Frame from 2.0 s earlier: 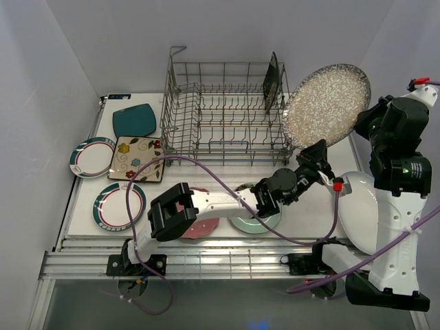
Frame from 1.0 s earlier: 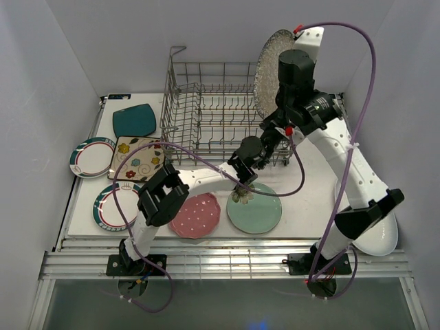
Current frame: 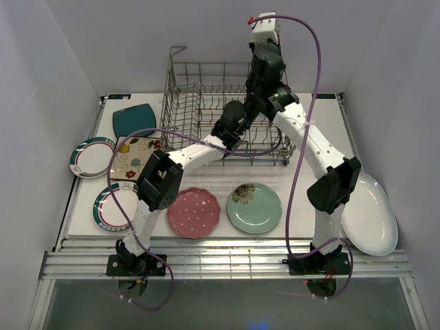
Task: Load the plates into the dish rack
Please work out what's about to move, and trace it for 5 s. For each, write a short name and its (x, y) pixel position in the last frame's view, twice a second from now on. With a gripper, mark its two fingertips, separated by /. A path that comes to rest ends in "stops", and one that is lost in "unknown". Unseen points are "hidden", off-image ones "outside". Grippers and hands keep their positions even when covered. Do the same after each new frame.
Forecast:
large speckled beige plate: (267, 65) (269, 72) (272, 71) (271, 71) (270, 71) (266, 72) (263, 74) (260, 76) stops
robot's left gripper: (271, 83)/(273, 85) (274, 93)/(276, 94) (276, 88)/(278, 89) (272, 88)/(274, 89) (270, 88)/(273, 90) (271, 90)/(273, 92) (270, 96)/(272, 98) (264, 103)/(266, 104) (265, 103)/(267, 104) (262, 103)/(264, 104) (262, 105)/(263, 106)
robot's right gripper: (277, 46)/(278, 46) (280, 57)/(280, 57) (281, 52)/(281, 52) (277, 52)/(277, 52) (275, 52)/(276, 52) (275, 53)/(275, 53) (273, 54)/(273, 54) (265, 58)/(266, 58) stops

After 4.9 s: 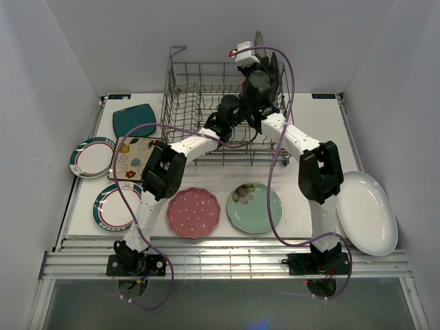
large speckled beige plate: (259, 76) (261, 76) (261, 77) (261, 78) (261, 80) (259, 81) (260, 85) (260, 86) (261, 87) (262, 89) (264, 91)
robot's left gripper: (261, 104)/(263, 105) (262, 106)/(264, 107) (261, 106)/(263, 107) (258, 108)/(260, 109) (257, 109)/(258, 110) (256, 111)/(257, 112) (253, 114)/(254, 115) (248, 113)/(252, 115) (226, 93)/(236, 97) (204, 82)/(218, 87) (195, 83)/(213, 90)
robot's right gripper: (266, 57)/(266, 57) (268, 57)/(268, 57) (268, 57)/(268, 57) (266, 57)/(266, 57) (265, 58)/(265, 58) (263, 58)/(263, 58) (262, 60)/(263, 60) (262, 60)/(263, 60) (266, 61)/(267, 61) (267, 60)/(268, 59) (273, 57)/(279, 57)

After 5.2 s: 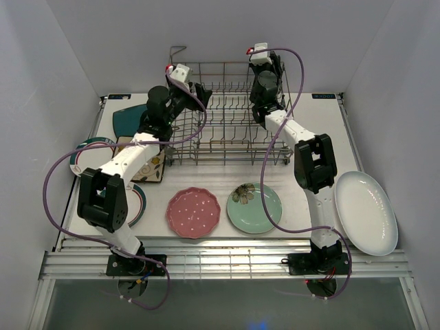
robot's left gripper: (192, 83)/(211, 91) (188, 89)/(208, 97) (184, 91)/(205, 99) (184, 96)/(204, 102) (180, 100)/(200, 105) (168, 103)/(189, 107) (160, 114)/(182, 119) (147, 122)/(170, 127) (138, 133)/(163, 135) (135, 146)/(160, 148) (137, 146)/(160, 151)
robot's right gripper: (271, 58)/(280, 57) (264, 60)/(284, 57) (266, 59)/(287, 57) (268, 61)/(290, 58) (272, 62)/(294, 61) (275, 66)/(299, 66) (279, 86)/(304, 90) (277, 108)/(300, 116) (281, 151)/(302, 161) (269, 183)/(288, 189) (264, 196)/(282, 200)

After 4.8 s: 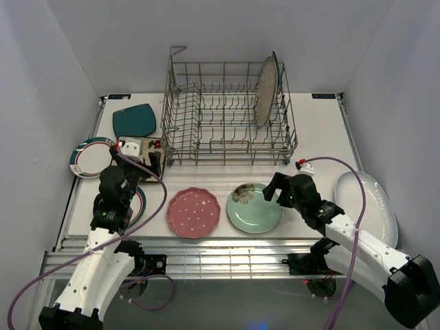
mint green flower plate: (254, 208) (254, 208) (254, 208) (250, 208) (249, 208) (249, 208) (251, 208) (257, 208) (263, 207) (266, 199) (269, 181)
robot's right gripper: (264, 190)/(284, 195) (263, 198)/(281, 202) (263, 204)/(278, 207) (266, 207)/(273, 209) (271, 209)/(272, 209) (272, 209)/(274, 209) (275, 207)/(276, 207) (279, 202)/(280, 202) (285, 200)/(285, 200) (288, 192)/(289, 192) (293, 172)/(294, 172)

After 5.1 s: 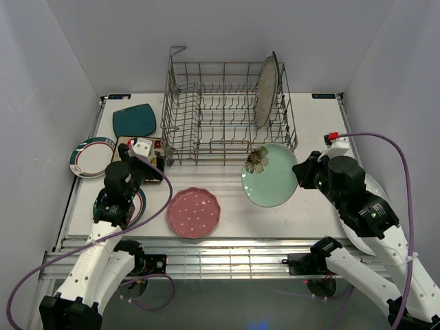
mint green flower plate: (269, 175) (270, 150) (268, 131) (263, 114) (258, 96) (252, 81) (251, 73) (250, 75) (249, 78) (248, 82) (248, 82)
robot's right gripper: (295, 166)/(295, 166) (297, 146)/(298, 146) (298, 123)/(298, 123) (287, 108)/(288, 108) (280, 86)/(280, 86) (267, 71)/(267, 71) (262, 58)/(263, 58) (258, 63)/(258, 63) (258, 64)/(258, 64) (255, 69)/(255, 69) (255, 71)/(255, 71)

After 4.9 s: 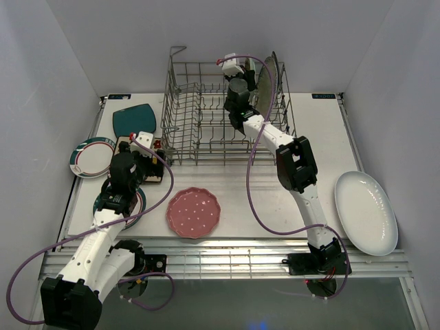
robot's right gripper: (254, 70)/(254, 70) (254, 71)/(254, 71) (250, 79)/(250, 79) (249, 78)/(251, 78) (250, 76)/(257, 75) (261, 54)/(277, 54) (265, 89)/(292, 89) (269, 120)/(293, 122) (267, 122)/(289, 127) (265, 123)/(288, 128) (262, 129)/(284, 131)

